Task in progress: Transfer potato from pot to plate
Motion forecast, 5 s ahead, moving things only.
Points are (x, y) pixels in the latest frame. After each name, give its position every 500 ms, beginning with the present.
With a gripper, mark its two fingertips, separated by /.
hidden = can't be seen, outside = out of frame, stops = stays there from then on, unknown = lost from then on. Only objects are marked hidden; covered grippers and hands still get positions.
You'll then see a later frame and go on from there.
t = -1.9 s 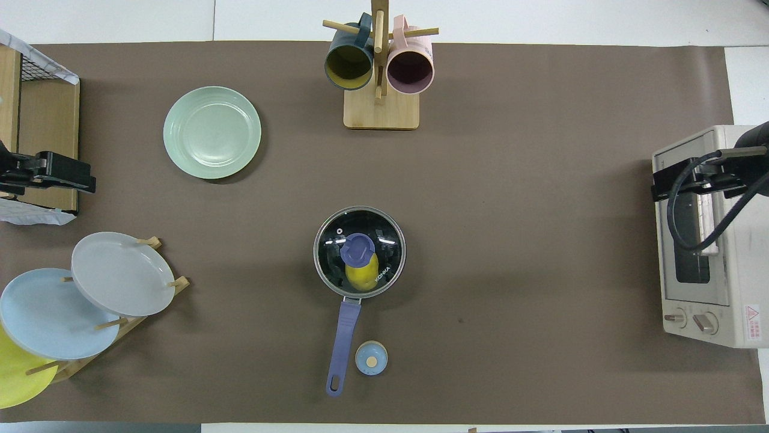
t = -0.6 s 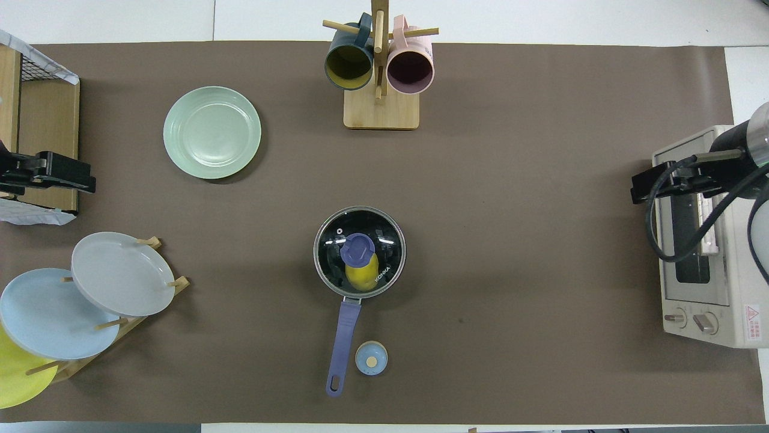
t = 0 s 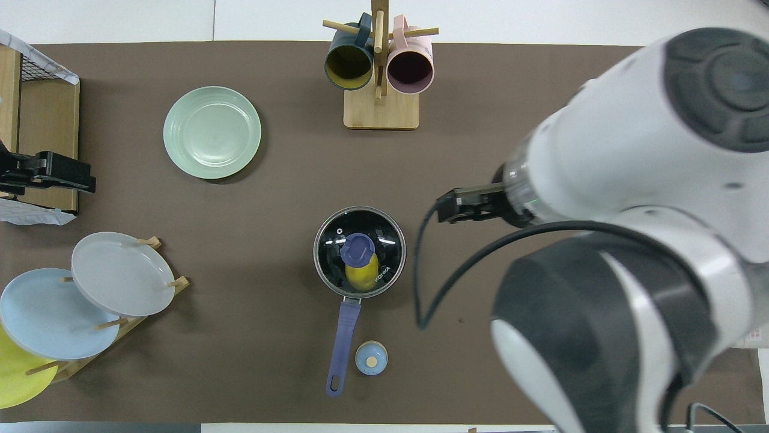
glass lid with blue knob: (359, 251) (359, 251) (359, 251) (359, 251) (359, 251) (359, 250) (376, 235) (435, 207) (556, 194) (571, 216) (570, 222)
robot's left gripper: (86, 183)/(19, 186) (86, 183)/(19, 186) (86, 183)/(19, 186) (86, 183)/(19, 186) (86, 183)/(19, 186) (86, 183)/(19, 186) (86, 183)/(19, 186) (93, 184)/(27, 186) (171, 207)/(106, 203) (327, 250)/(273, 249) (373, 245)/(326, 247)
robot's right gripper: (477, 212)/(413, 219) (366, 232)/(313, 243) (374, 231)/(325, 243) (374, 235)/(328, 247) (371, 240)/(334, 250) (362, 241)/(342, 246) (377, 222)/(356, 228) (478, 179)/(459, 187) (563, 178)/(546, 188) (575, 203)/(559, 213) (591, 198)/(555, 219)

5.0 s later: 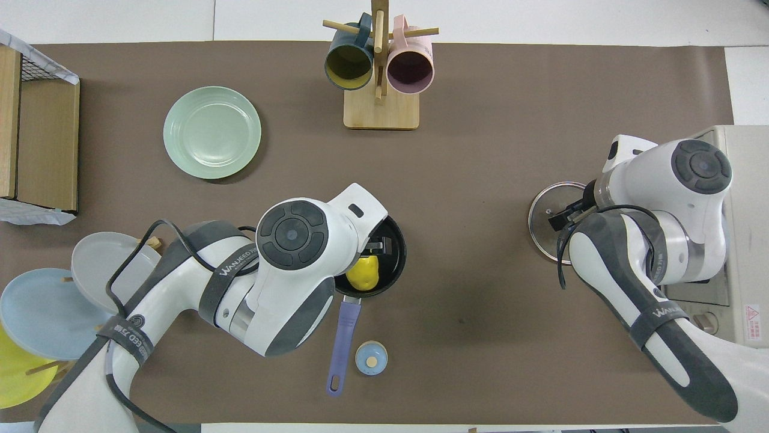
yellow potato: (362, 267) (362, 267) (362, 267) hidden hidden hidden (365, 255) (316, 214) (226, 154) (218, 145) (217, 142)
robot's left gripper: (374, 245)/(327, 247) (376, 252)/(332, 258) (382, 258)/(339, 266) (390, 268)/(347, 275) (387, 269)/(353, 274) (382, 270)/(358, 274) (375, 256)/(349, 260) (333, 221)/(304, 227) (229, 151)/(200, 156) (215, 137)/(190, 139) (222, 147)/(198, 149)
robot's right gripper: (592, 197)/(555, 219) (645, 176)/(593, 193) (707, 187)/(640, 196) (716, 188)/(648, 196) (719, 190)/(651, 197) (734, 185)/(665, 191) (728, 186)/(659, 192) (727, 194)/(658, 200) (724, 194)/(656, 200) stops

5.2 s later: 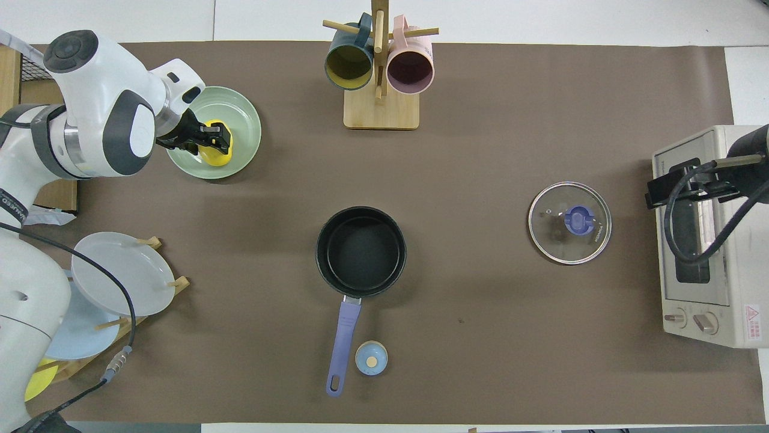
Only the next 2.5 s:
robot's left gripper: (223, 147)/(197, 148) (207, 127)/(163, 129) (112, 118)/(54, 122) (93, 175)/(30, 178) (93, 179)/(29, 184) (89, 188)/(22, 192)

